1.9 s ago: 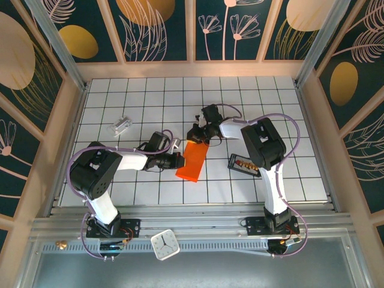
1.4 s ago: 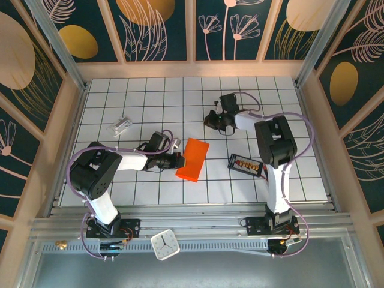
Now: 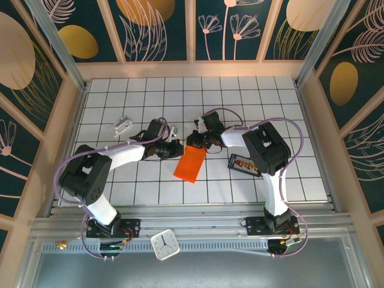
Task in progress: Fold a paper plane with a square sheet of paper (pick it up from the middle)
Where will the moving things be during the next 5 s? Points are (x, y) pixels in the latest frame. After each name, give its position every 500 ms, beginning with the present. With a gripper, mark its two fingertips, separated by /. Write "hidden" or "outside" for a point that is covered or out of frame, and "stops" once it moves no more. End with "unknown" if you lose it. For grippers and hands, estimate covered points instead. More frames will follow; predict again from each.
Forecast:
robot's left gripper: (183, 153)/(184, 153) (187, 150)/(188, 150) (186, 154)/(186, 154) (182, 163)/(182, 163) (179, 169)/(179, 169) (176, 174)/(176, 174) (173, 180)/(173, 179) (178, 164)/(182, 163) (182, 174)/(185, 173) (190, 166)/(194, 165) (190, 164)/(191, 164)
robot's right gripper: (187, 144)/(188, 144) (188, 143)/(188, 144) (188, 143)/(188, 143) (188, 143)/(188, 144) (188, 144)/(188, 144) (188, 143)/(188, 143) (188, 143)/(188, 143) (199, 135)/(200, 135) (202, 147)/(203, 148) (202, 141)/(205, 142) (202, 171)/(209, 173)

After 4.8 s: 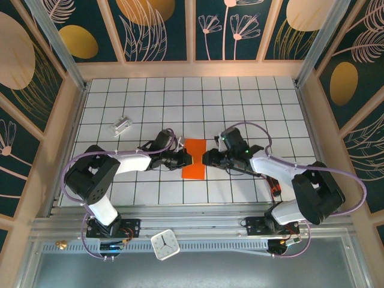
robot's left gripper: (192, 162)/(193, 162) (188, 168)/(188, 168) (188, 169)/(188, 169) (188, 169)/(188, 169) (188, 169)/(188, 169) (188, 169)/(188, 169) (188, 169)/(188, 169) (188, 169)/(188, 169) (188, 169)/(188, 169) (190, 146)/(190, 146) (188, 152)/(188, 152)
robot's right gripper: (203, 161)/(210, 163) (199, 173)/(206, 176) (198, 174)/(204, 176) (195, 171)/(201, 173) (194, 170)/(201, 173) (194, 169)/(200, 171) (195, 169)/(200, 171) (193, 168)/(199, 170) (200, 164)/(206, 166) (203, 163)/(210, 165) (201, 170)/(208, 172)

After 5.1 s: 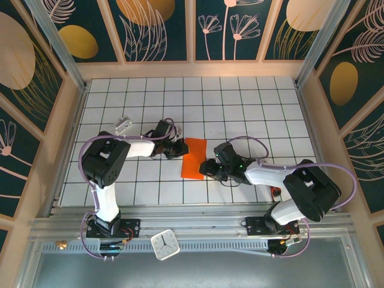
robot's left gripper: (188, 152)/(188, 152) (188, 152)/(188, 152) (188, 152)/(188, 152) (188, 152)/(188, 152) (188, 152)/(188, 152) (188, 152)/(188, 152) (188, 152)/(188, 152) (188, 157)/(197, 160) (196, 166)/(207, 177) (200, 165)/(204, 168) (204, 167)/(204, 167)
robot's right gripper: (201, 170)/(208, 173) (199, 172)/(206, 175) (195, 170)/(202, 173) (196, 170)/(202, 172) (196, 167)/(201, 170) (199, 161)/(202, 163) (201, 157)/(202, 158) (204, 157)/(204, 158) (203, 157)/(203, 157) (203, 157)/(203, 157) (206, 154)/(209, 157)

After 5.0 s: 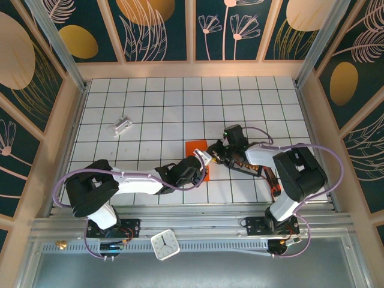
orange folded paper: (197, 161) (203, 161) stops
robot's left gripper: (204, 167)/(204, 167) (208, 160)/(209, 160) (207, 160)/(207, 160) (201, 159)/(202, 159) stops
robot's right gripper: (206, 154)/(209, 157) (217, 165)/(218, 166) (213, 172)/(213, 172) stops

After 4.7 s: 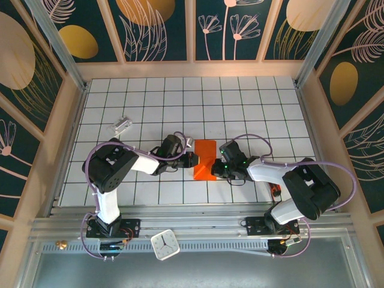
robot's right gripper: (213, 172)/(213, 172) (213, 172)/(213, 172) (212, 169)/(214, 170) (200, 168)/(201, 168) (206, 176)/(206, 176) stops

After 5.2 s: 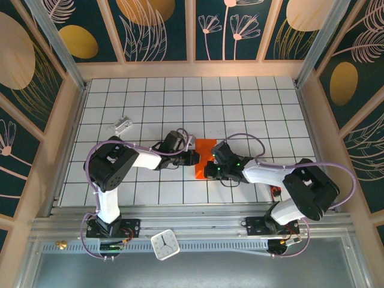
robot's right gripper: (206, 173)/(206, 173) (196, 171)/(196, 171) (198, 175)/(198, 175) (197, 176)/(197, 176) (195, 179)/(195, 179) (200, 170)/(200, 170) (197, 170)/(197, 170) (199, 173)/(199, 173) (199, 170)/(199, 170) (205, 175)/(205, 176) (206, 176)/(206, 176)

